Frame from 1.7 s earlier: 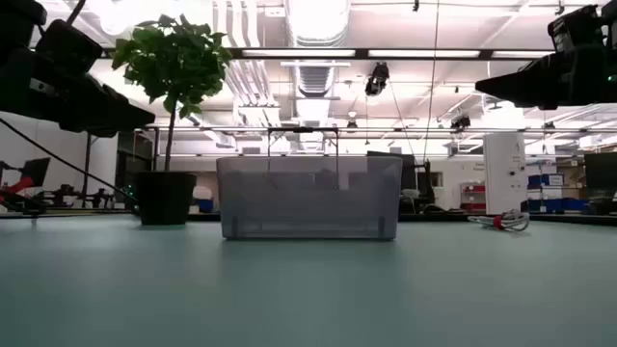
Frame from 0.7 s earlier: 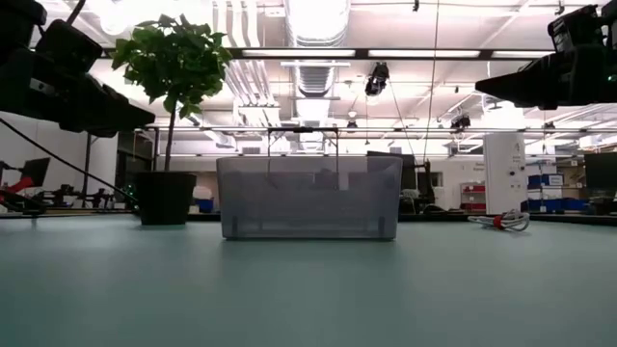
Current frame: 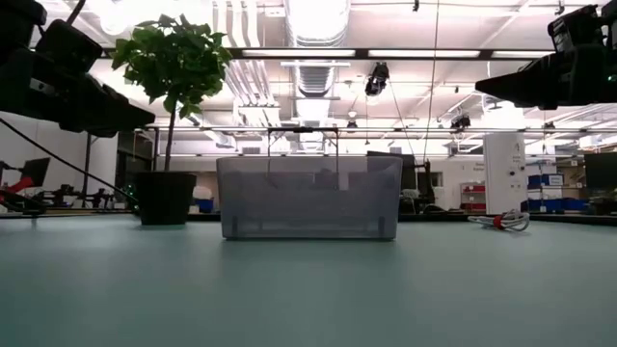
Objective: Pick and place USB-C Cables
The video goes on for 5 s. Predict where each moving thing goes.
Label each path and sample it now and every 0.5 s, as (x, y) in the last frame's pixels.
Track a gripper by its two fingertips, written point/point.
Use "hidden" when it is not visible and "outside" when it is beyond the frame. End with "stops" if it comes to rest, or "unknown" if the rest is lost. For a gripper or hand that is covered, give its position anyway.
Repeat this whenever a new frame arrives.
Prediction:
robot's left gripper: (151, 127)/(151, 127) (151, 127)/(151, 127) (151, 128)/(151, 127) (160, 81)/(160, 81) (155, 10)/(155, 9) (160, 19)/(160, 19) (193, 27)/(193, 27) (172, 83)/(172, 83) outside outside outside
robot's right gripper: (478, 86)/(478, 86) (478, 87)/(478, 87) (478, 86)/(478, 86) (478, 86)/(478, 86) (479, 65)/(479, 65) (489, 23)/(489, 23) outside outside outside outside (499, 0)/(499, 0)

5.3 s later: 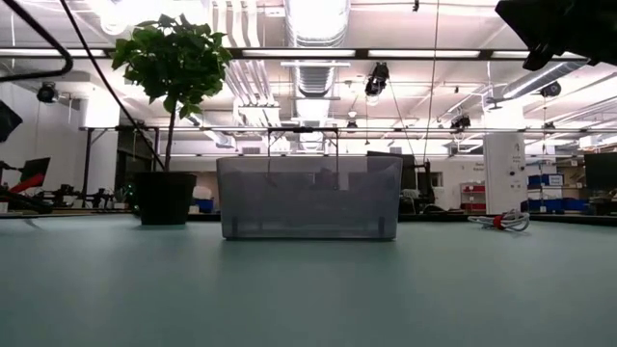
bundled green cable: hidden hidden hidden hidden hidden (250, 3) (275, 19) (285, 38) (283, 45) (287, 51) (302, 63)
robot's left gripper: outside outside outside outside (159, 6)/(159, 5) outside outside outside (292, 15)/(293, 13) (294, 36)/(295, 35) (311, 54)/(312, 53)
robot's right gripper: (495, 7)/(495, 7) (493, 11)/(493, 11) (493, 12)/(493, 12) (493, 12)/(493, 12) (491, 15)/(491, 15) (496, 7)/(496, 7) (497, 7)/(497, 7) (495, 13)/(495, 13) (489, 26)/(489, 26) (488, 26)/(488, 26) (484, 40)/(484, 40)

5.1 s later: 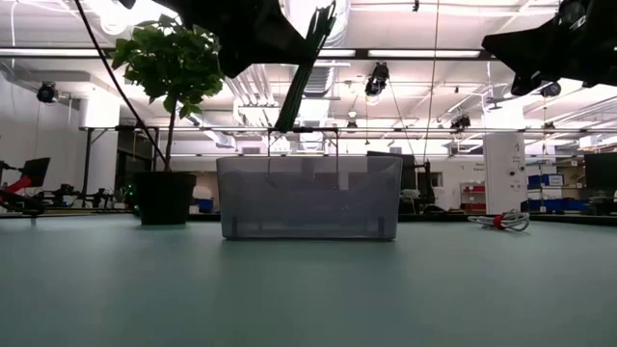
bundled green cable: (305, 66) (304, 78) (309, 67) (269, 80) (295, 91) (319, 92) (309, 99) (308, 100) (313, 104) (320, 119) (320, 131)
robot's left gripper: (311, 57)/(312, 55) (305, 80)/(306, 79) (310, 51)/(311, 49) (274, 80)/(274, 79) (298, 94)/(298, 93) (327, 88)/(328, 88) (317, 98)/(318, 98) (316, 99)/(316, 98) (328, 98)/(329, 97) (327, 118)/(327, 118) (325, 129)/(326, 129)
robot's right gripper: (483, 42)/(483, 42) (483, 43)/(483, 43) outside outside outside outside outside outside (494, 0)/(494, 0) stops

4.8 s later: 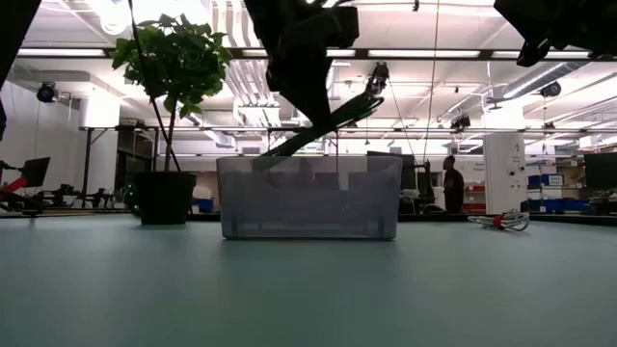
bundled green cable: (319, 130) (321, 131) (322, 132) (321, 134) (316, 136) (306, 154) (300, 168) (299, 170) (299, 170) (299, 170) (307, 227)
robot's left gripper: (324, 128)/(325, 127) (328, 129)/(329, 128) (329, 129)/(329, 128) (328, 130)/(328, 130) (321, 134)/(321, 133) (308, 155)/(309, 155) (305, 166)/(305, 167) stops

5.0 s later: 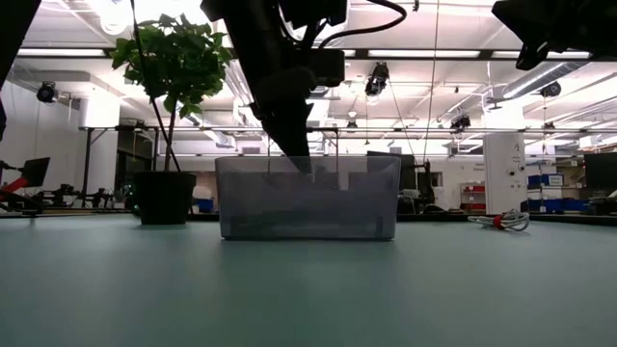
robot's left gripper: (303, 168)/(304, 168) (302, 167)/(304, 167) (305, 103)/(305, 101) (282, 10)/(277, 3) outside outside outside outside outside outside outside
robot's right gripper: (492, 8)/(492, 8) (492, 8)/(492, 8) (487, 21)/(487, 21) (482, 42)/(482, 42) (476, 41)/(476, 41) (450, 29)/(450, 29) (416, 49)/(416, 49) (449, 112)/(449, 112) (490, 156)/(490, 156) (491, 174)/(491, 174) (484, 194)/(495, 194)

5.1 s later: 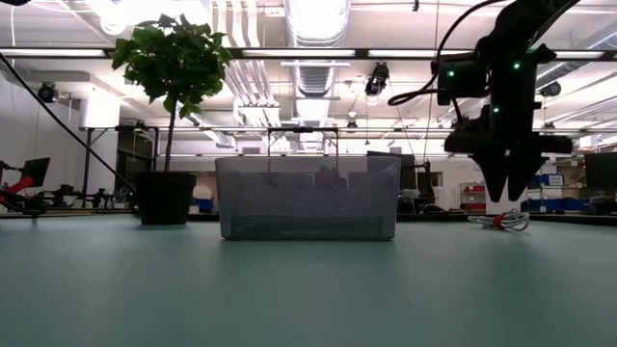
white cable with red strap: (500, 222) (500, 222) (500, 222) (495, 218) (482, 202) (469, 187) (400, 135) (351, 100) (336, 104) (328, 125) (326, 137)
robot's right gripper: (478, 196)/(493, 197) (464, 211)/(484, 211) (471, 229)/(490, 227) (474, 226)/(484, 225) (477, 225)/(481, 224) (451, 184)/(454, 185) (381, 118)/(383, 120) (339, 87)/(340, 89) (321, 79)/(323, 82) (316, 108)/(317, 110) (323, 122)/(323, 124)

